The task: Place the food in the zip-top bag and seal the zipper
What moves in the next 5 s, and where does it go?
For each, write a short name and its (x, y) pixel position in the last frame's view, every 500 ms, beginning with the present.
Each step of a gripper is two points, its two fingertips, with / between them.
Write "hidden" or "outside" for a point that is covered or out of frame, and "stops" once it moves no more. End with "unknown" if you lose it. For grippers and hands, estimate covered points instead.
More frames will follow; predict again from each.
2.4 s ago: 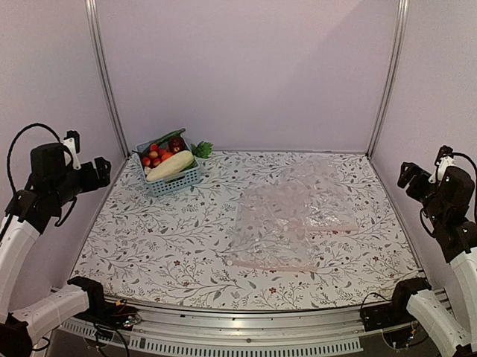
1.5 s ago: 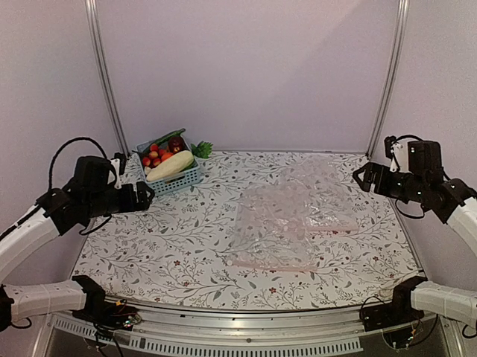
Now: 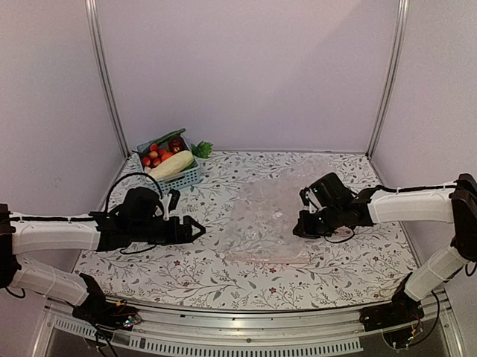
clear zip-top bag with pink zipper: (269, 220) (266, 217) (265, 220) (264, 221) (264, 220) (260, 219) (255, 217) (253, 215) (253, 214) (252, 212) (246, 214)
robot's left gripper: (186, 234)/(205, 231) (211, 236)/(224, 235) (215, 234)/(228, 233) (218, 239)/(228, 239) (224, 242)/(227, 242) (230, 232)/(230, 232) (226, 224)/(226, 224) (226, 220)/(226, 220) (225, 219)/(225, 219) (223, 216)/(223, 216) (185, 187)/(202, 187)
robot's right gripper: (294, 232)/(294, 232) (288, 226)/(288, 226) (288, 230)/(288, 230) (288, 233)/(288, 233) (287, 232)/(287, 232) (288, 215)/(304, 217) (273, 203)/(293, 195) (225, 243)/(241, 226) (232, 236)/(248, 219) (240, 225)/(244, 222) (242, 217)/(242, 217)

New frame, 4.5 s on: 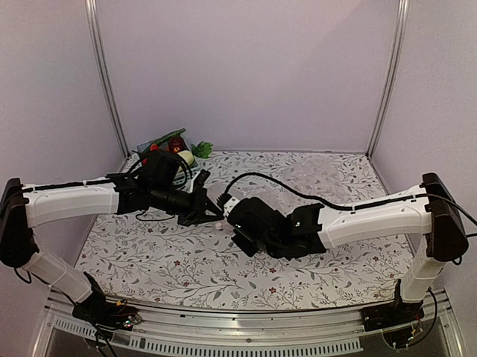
clear zip-top bag with pink zipper: (253, 212) (246, 214) (240, 215) (228, 229) (228, 230) (228, 231) (228, 231) (228, 231) (228, 231) (228, 232) (228, 234)
robot's left gripper: (223, 216)/(223, 216) (193, 196)/(209, 193) (181, 170)/(190, 189) (214, 161)/(217, 185) (231, 174)/(232, 191) (236, 177)/(235, 186) (235, 180)/(235, 183) (235, 180)/(235, 187) (234, 184)/(234, 184) (234, 185)/(234, 185) (234, 191)/(234, 191)
robot's right gripper: (240, 226)/(245, 221) (240, 220)/(240, 220) (244, 213)/(244, 213) (246, 208)/(246, 208) (248, 210)/(248, 210) (248, 210)/(248, 210) (249, 210)/(249, 210) (249, 209)/(249, 209) (249, 209)/(249, 209) (245, 207)/(254, 200) (246, 185)/(257, 174)

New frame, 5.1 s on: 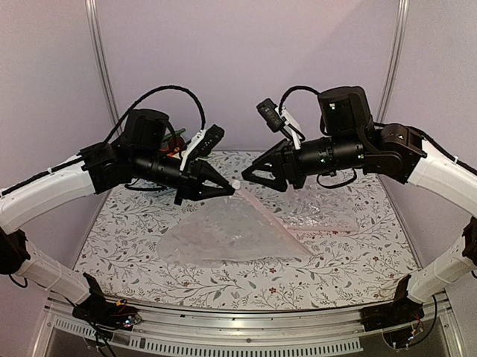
clear zip-top bag with pink zipper: (228, 235) (228, 236) (228, 237) (227, 237) (227, 236) (225, 228) (216, 210) (208, 201) (204, 197) stops
robot's left gripper: (234, 191)/(234, 191) (234, 192)/(234, 192) (234, 193)/(234, 193) (234, 193)/(234, 193) (232, 187)/(232, 187) (228, 179)/(228, 179) (211, 160)/(211, 160) (193, 145)/(193, 145) (183, 138)/(183, 138) stops
robot's right gripper: (243, 176)/(252, 167) (230, 189)/(234, 183) (232, 187)/(233, 185) (234, 189)/(235, 188) (236, 187)/(237, 187) (241, 189)/(242, 188) (246, 192)/(247, 191) (248, 194)/(250, 193) (254, 198)/(254, 197) (256, 198)/(257, 197) (257, 200)/(258, 199)

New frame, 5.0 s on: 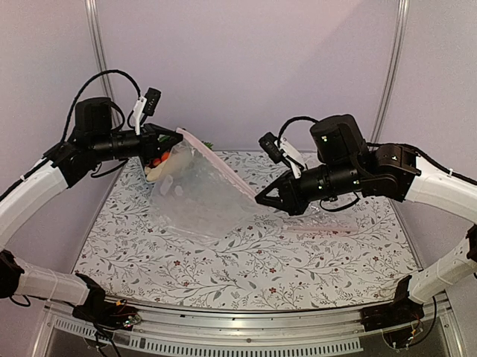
clear zip-top bag with pink zipper: (202, 194) (219, 197) (218, 215) (218, 216) (222, 211) (264, 158) (275, 194) (268, 193) (267, 194) stops
robot's left gripper: (181, 136)/(181, 136) (202, 162)/(202, 162) (206, 170)/(206, 170) (206, 171)/(206, 171) (207, 166)/(207, 173) (185, 128)/(198, 139) (203, 173)/(214, 167) (215, 188)/(225, 178) (224, 187)/(231, 181) (230, 188)/(232, 187) (221, 199)/(222, 199)
robot's right gripper: (257, 200)/(258, 199) (258, 199)/(274, 186) (258, 199)/(271, 189) (256, 203)/(265, 196) (258, 198)/(258, 198) (290, 149)/(290, 149) (255, 189)/(255, 189) (242, 192)/(242, 192) (239, 192)/(239, 192) (242, 192)/(242, 192) (247, 191)/(247, 191)

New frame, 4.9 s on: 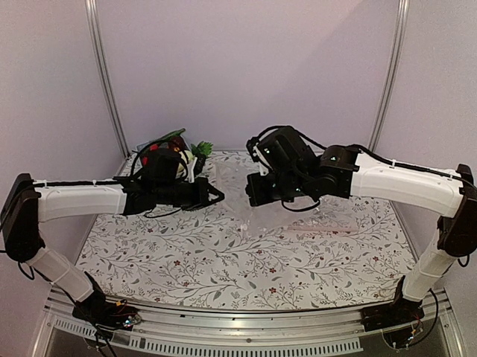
clear zip-top bag with pink zipper: (264, 195) (266, 195) (268, 194) (267, 193) (263, 193) (261, 193) (260, 193) (260, 193) (260, 193) (271, 186) (275, 183)
white radish with green leaves: (174, 164) (174, 164) (174, 164) (174, 164) (174, 164) (174, 164) (173, 164) (170, 157) (167, 150) (174, 163) (187, 176)
robot's left gripper: (223, 197)/(224, 197) (222, 200)/(222, 199) (208, 184)/(223, 183) (161, 165)/(182, 164) (159, 154)/(179, 156) (161, 154)/(179, 160) (162, 163)/(180, 170) (163, 166)/(176, 172) (154, 151)/(169, 157) (155, 154)/(171, 158) (177, 186)/(187, 186)
robot's right gripper: (248, 191)/(248, 191) (246, 187)/(246, 187) (251, 187)/(251, 187) (250, 186)/(250, 186) (244, 188)/(244, 188) (242, 187)/(242, 187) (241, 189)/(241, 189) (241, 189)/(241, 189) (241, 188)/(241, 188) (254, 181)/(254, 181) (256, 176)/(256, 176)

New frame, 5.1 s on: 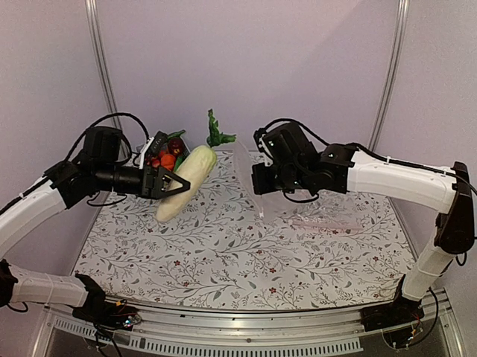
clear zip-top bag with pink zipper: (274, 184) (272, 187) (270, 191) (269, 195) (268, 202) (270, 209) (272, 209) (273, 208) (272, 212) (276, 208) (274, 202)
white radish with green leaves: (190, 177) (203, 194) (209, 204) (210, 209) (210, 213) (210, 213) (212, 214) (210, 218) (212, 218) (195, 194) (165, 155)
robot's left gripper: (181, 187)/(189, 187) (198, 204)/(205, 200) (200, 216)/(208, 211) (202, 222)/(212, 217) (202, 222)/(212, 217) (202, 223)/(212, 217) (202, 224)/(212, 218) (202, 228)/(212, 223) (204, 227)/(214, 222) (187, 204)/(196, 200) (153, 159)/(167, 156)
robot's right gripper: (255, 177)/(255, 177) (252, 179)/(252, 179) (251, 180)/(251, 180) (248, 189)/(248, 189) (237, 198)/(237, 198) (237, 210)/(237, 210) (241, 211)/(241, 211) (242, 207)/(242, 207) (239, 214)/(239, 214) (249, 208)/(249, 208) (249, 200)/(249, 200)

